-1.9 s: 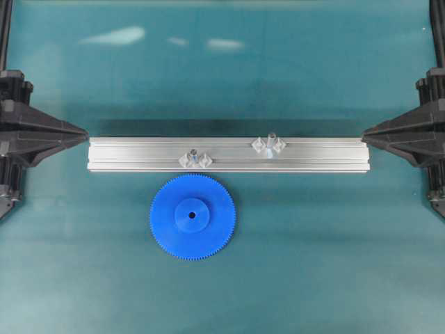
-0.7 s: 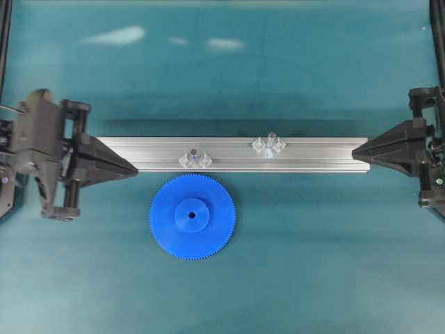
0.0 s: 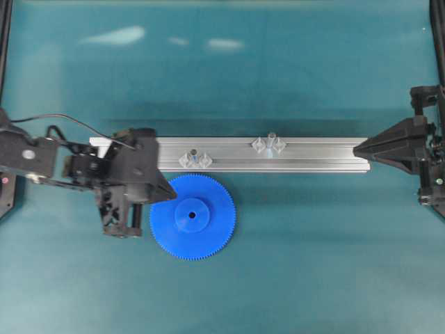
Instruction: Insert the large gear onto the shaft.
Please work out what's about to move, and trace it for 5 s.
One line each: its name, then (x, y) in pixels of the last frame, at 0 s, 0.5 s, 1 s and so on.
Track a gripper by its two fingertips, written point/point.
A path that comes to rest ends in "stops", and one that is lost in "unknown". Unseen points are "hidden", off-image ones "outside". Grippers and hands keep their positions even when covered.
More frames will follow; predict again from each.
robot's left gripper: (169, 197)/(169, 200) (185, 206)/(184, 208) (190, 213)/(189, 216) (191, 214)/(191, 216) (192, 213)/(192, 215) (193, 204)/(191, 225) (193, 192)/(188, 238) stops
robot's right gripper: (362, 155)/(362, 152) (366, 153)/(366, 151) (368, 153)/(368, 150) (370, 153)/(369, 151) stops

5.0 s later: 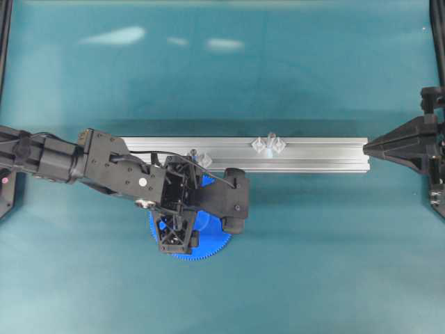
large blue gear: (193, 216) (193, 216) (193, 216) (183, 216) (184, 214) (194, 204) (215, 178) (238, 158) (260, 133) (276, 129) (277, 129)
robot's left gripper: (194, 193)/(189, 237) (191, 197)/(189, 234) (188, 198)/(187, 235) (176, 195)/(175, 232) (184, 190)/(182, 229) (196, 175)/(194, 217) (213, 148)/(210, 190) (236, 130)/(232, 171) (262, 107)/(260, 148) (279, 107)/(278, 146) (279, 106)/(278, 145)

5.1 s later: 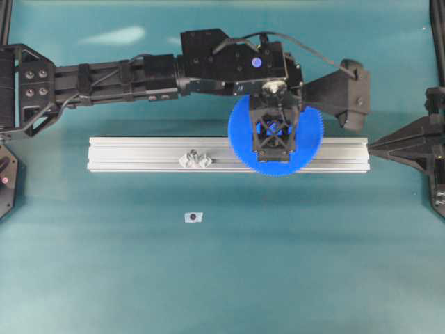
large blue gear: (276, 129) (272, 131) (273, 131) (274, 129) (273, 122) (275, 127) (275, 140) (271, 141) stops
robot's left gripper: (276, 107)/(275, 145) (270, 110)/(269, 148) (270, 110)/(269, 147) (272, 107)/(272, 144) (269, 102)/(270, 139) (268, 111)/(270, 148) (268, 123)/(270, 161) (262, 124)/(263, 162) (263, 123)/(265, 161) (270, 118)/(272, 156) (268, 110)/(271, 147)

